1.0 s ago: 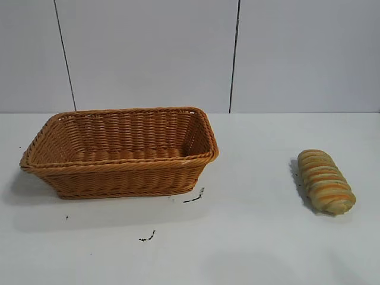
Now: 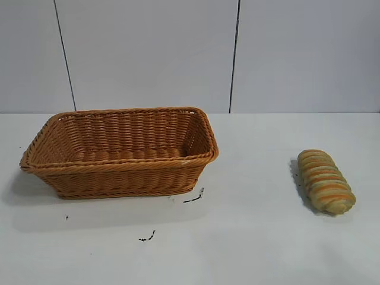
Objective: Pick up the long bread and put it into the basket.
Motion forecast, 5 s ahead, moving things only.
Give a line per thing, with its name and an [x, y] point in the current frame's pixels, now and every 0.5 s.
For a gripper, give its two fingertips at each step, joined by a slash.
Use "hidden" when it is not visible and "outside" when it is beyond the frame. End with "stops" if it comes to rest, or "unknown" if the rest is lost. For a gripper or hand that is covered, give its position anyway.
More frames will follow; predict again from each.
long ridged bread: [326, 181] [326, 181] [326, 181] [326, 181] [326, 181] [326, 181] [329, 180] [338, 127] [278, 81] [178, 57] [122, 96]
robot's right gripper: outside outside [355, 102]/outside [318, 150]/[354, 152] [308, 172]/[342, 173] [307, 179]/[340, 180] [318, 181]/[329, 182] [330, 136]/[335, 137] [298, 64]/[303, 64] [183, 53]/[186, 51] [104, 102]/[105, 98]

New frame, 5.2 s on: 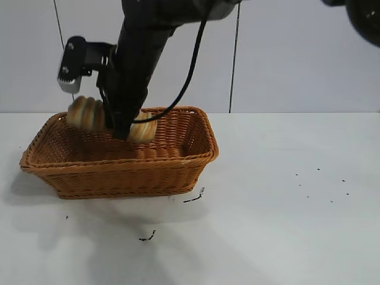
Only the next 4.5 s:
long ridged bread: [112, 120] [113, 135] [107, 140] stops
robot's right gripper: [110, 129]/[111, 126] [113, 151]/[114, 137] [104, 149]/[109, 124] [96, 80]/[124, 69] [199, 67]/[226, 69] [296, 70]/[325, 72] [307, 54]/[337, 57] [362, 48]/outside outside outside

